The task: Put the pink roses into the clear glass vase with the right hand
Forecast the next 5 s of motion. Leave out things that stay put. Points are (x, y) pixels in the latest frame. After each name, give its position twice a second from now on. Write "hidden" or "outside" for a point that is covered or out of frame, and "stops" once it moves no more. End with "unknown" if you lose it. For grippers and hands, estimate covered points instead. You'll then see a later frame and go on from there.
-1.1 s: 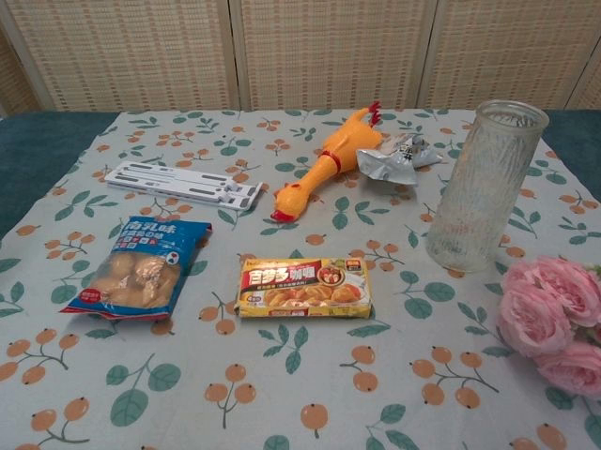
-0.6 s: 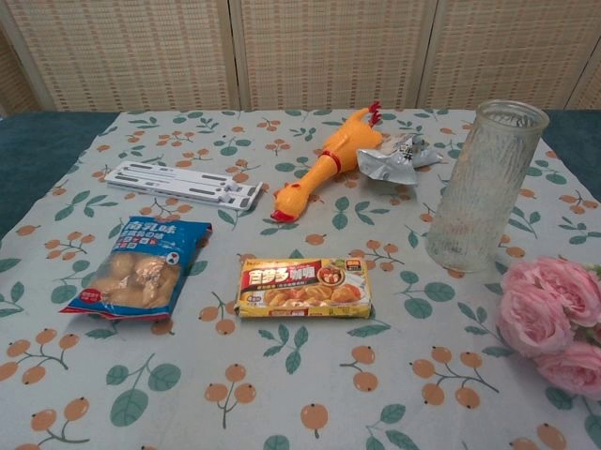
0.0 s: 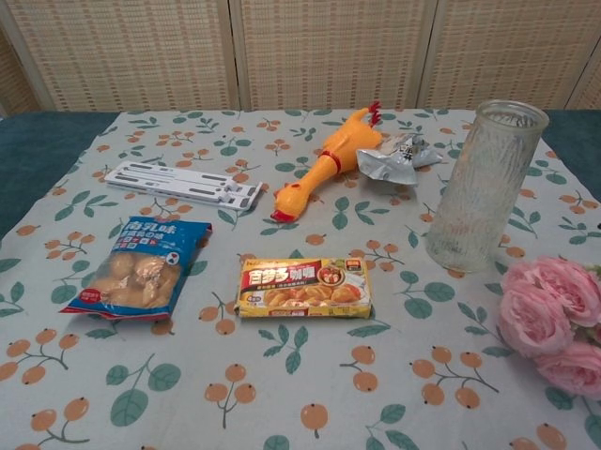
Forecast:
pink rose bouquet: (556, 323) (549, 321) (562, 274) (557, 156) (550, 48) (520, 38) (512, 42) (521, 30) (514, 42) (543, 46) (560, 44)

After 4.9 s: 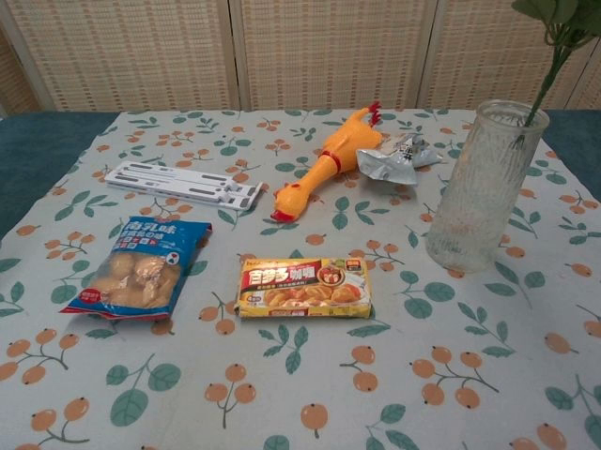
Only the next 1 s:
pink rose bouquet: (561, 39) (559, 64) (558, 71)
clear glass vase: (485, 186) (493, 186) (501, 189)

